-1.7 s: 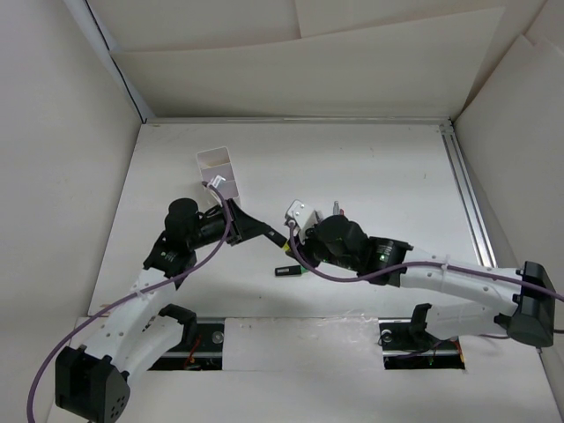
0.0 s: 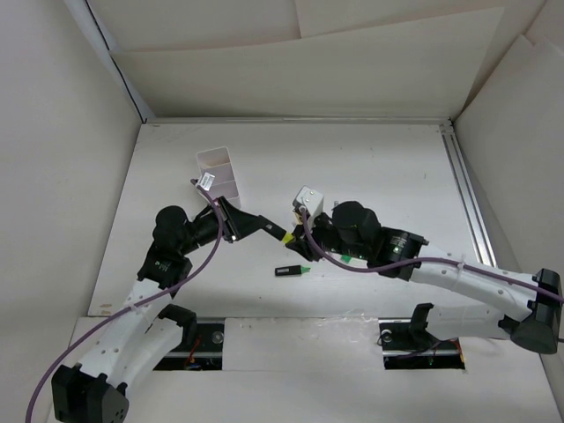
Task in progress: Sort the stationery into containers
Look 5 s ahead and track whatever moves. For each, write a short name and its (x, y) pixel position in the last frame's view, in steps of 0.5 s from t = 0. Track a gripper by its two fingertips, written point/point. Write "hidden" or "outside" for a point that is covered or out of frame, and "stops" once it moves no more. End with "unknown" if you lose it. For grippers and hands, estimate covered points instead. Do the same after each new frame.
black highlighter with yellow tip: (274, 230) (270, 226) (267, 222) (266, 219) (271, 226) (274, 233) (270, 234) (265, 242) (260, 253) stops
yellow highlighter cap: (290, 240) (286, 237) (282, 234) (281, 231) (327, 293) (366, 347) stops
left gripper: (265, 221)/(263, 227) (263, 217)/(260, 224) (260, 214)/(258, 220) (259, 211)/(257, 218) (264, 217)/(261, 223) (267, 222)/(265, 228) (263, 224)/(260, 230) (257, 232)/(255, 239) (252, 245)/(250, 251) stops
right gripper: (287, 245)/(294, 235) (283, 242)/(289, 233) (280, 239)/(286, 230) (279, 236)/(285, 226) (284, 228)/(298, 208) (308, 237)/(324, 213) (347, 280)/(346, 257) (354, 317)/(345, 294) (366, 344)/(369, 335) (356, 352)/(373, 342) (359, 355)/(373, 344)

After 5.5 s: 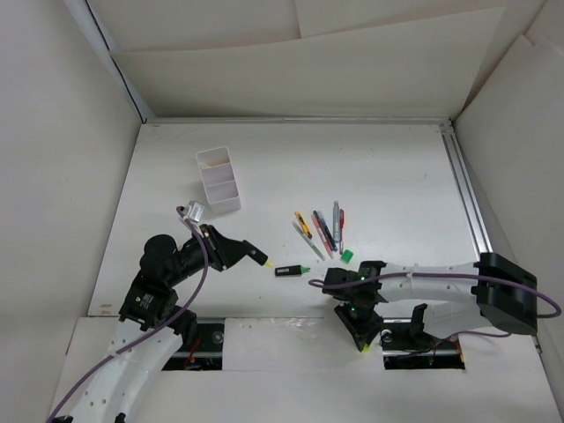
black highlighter with yellow tip: (256, 255) (255, 253) (254, 252) (253, 250) (252, 249) (251, 248) (250, 246) (249, 245) (248, 243) stops
yellow highlighter cap: (365, 347) (362, 343) (359, 338) (356, 334) (353, 330) (350, 325) (347, 321) (344, 316) (341, 312) (338, 308) (335, 303)
left gripper: (249, 246)/(247, 252) (248, 245)/(246, 251) (247, 243)/(245, 250) (246, 242)/(243, 248) (245, 241)/(242, 247) (244, 240)/(241, 246) (243, 239)/(240, 245) (242, 237)/(239, 244) (241, 236)/(238, 242) stops
right gripper: (361, 351)/(368, 345) (359, 347)/(365, 340) (356, 342)/(362, 336) (354, 338)/(359, 331) (351, 334)/(355, 327) (349, 330)/(352, 322) (346, 325)/(349, 318) (344, 321)/(345, 313) (341, 317)/(342, 309) (338, 313)/(339, 304) (336, 308)/(336, 300)

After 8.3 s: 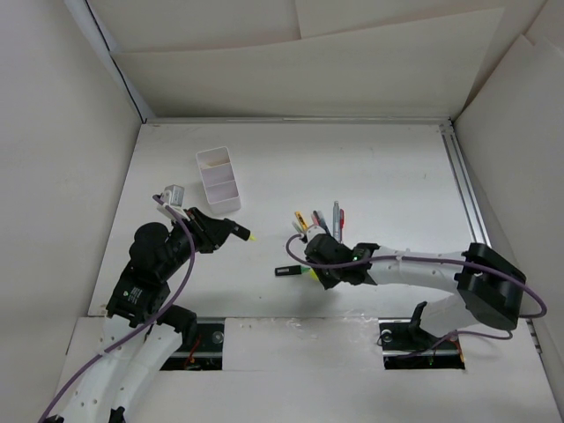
right gripper: (319, 280)/(314, 270) (319, 278)/(313, 268) (319, 275)/(313, 267) (315, 285)/(309, 275) (307, 291)/(301, 279) (297, 294)/(293, 283) (299, 294)/(293, 282) (300, 293)/(294, 281) (302, 292)/(295, 280) stops

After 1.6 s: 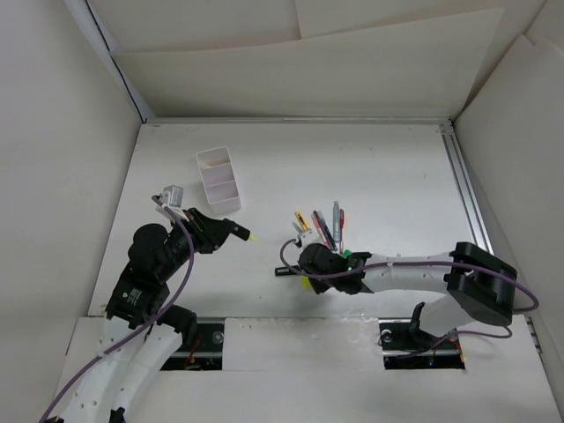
right gripper: (314, 288)/(308, 277) (304, 292)/(299, 280) (297, 294)/(293, 283) (299, 293)/(294, 282) (301, 293)/(295, 281) (302, 292)/(296, 280) (304, 291)/(296, 279) (305, 290)/(297, 278) (307, 289)/(298, 277) stops

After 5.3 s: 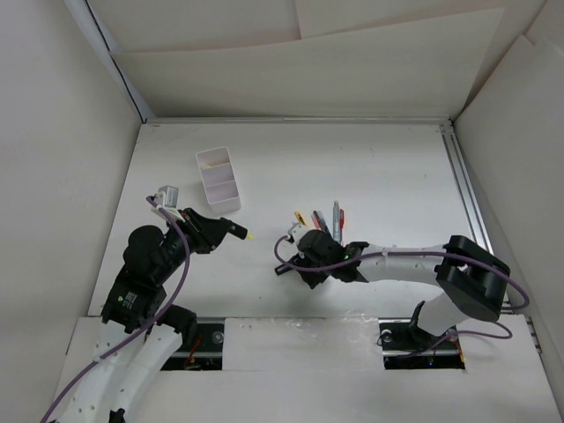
black highlighter with yellow tip: (236, 230) (241, 231) (245, 232) (249, 233) (253, 234) (258, 235) (262, 236) (266, 237) (271, 238) stops
left gripper: (229, 225)/(226, 231) (233, 225)/(230, 231) (238, 226)/(234, 232) (242, 226)/(239, 232) (246, 227)/(243, 233) (250, 227)/(247, 233) (254, 228)/(252, 234) (259, 228)/(256, 235) (263, 229)/(260, 235) stops
right gripper: (311, 287)/(300, 275) (309, 284)/(300, 272) (307, 281)/(300, 270) (305, 278)/(300, 267) (303, 275)/(300, 264) (301, 272)/(299, 262) (299, 269)/(299, 259) (297, 266)/(299, 256) (295, 263)/(299, 254) stops

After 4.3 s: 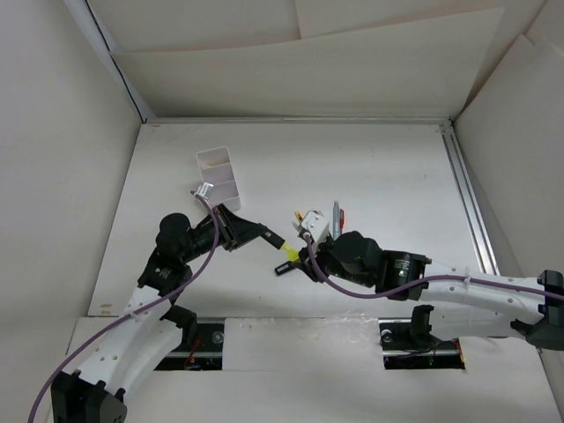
black highlighter with yellow tip: (273, 239) (273, 239) (273, 239) (273, 240) (273, 239) (273, 239) (271, 235) (268, 231) (266, 226) (262, 222) (261, 220)
yellow highlighter cap: (293, 255) (291, 254) (290, 253) (289, 252) (288, 252) (288, 251) (286, 246) (284, 241) (282, 236) (279, 231) (278, 228)
left gripper: (265, 229)/(263, 235) (265, 229)/(262, 236) (265, 230)/(262, 236) (264, 230)/(262, 236) (264, 230)/(262, 236) (264, 229)/(262, 235) (262, 226)/(259, 232) (260, 222)/(257, 228) (257, 218)/(254, 225) (253, 214)/(250, 220) (251, 212)/(248, 219)
right gripper: (293, 262)/(299, 252) (292, 261)/(297, 251) (291, 260)/(296, 250) (290, 259)/(295, 249) (289, 259)/(295, 248) (290, 258)/(295, 247) (287, 253)/(293, 242) (285, 248)/(290, 237) (283, 243)/(288, 232) (280, 239)/(284, 228) (279, 237)/(283, 226)

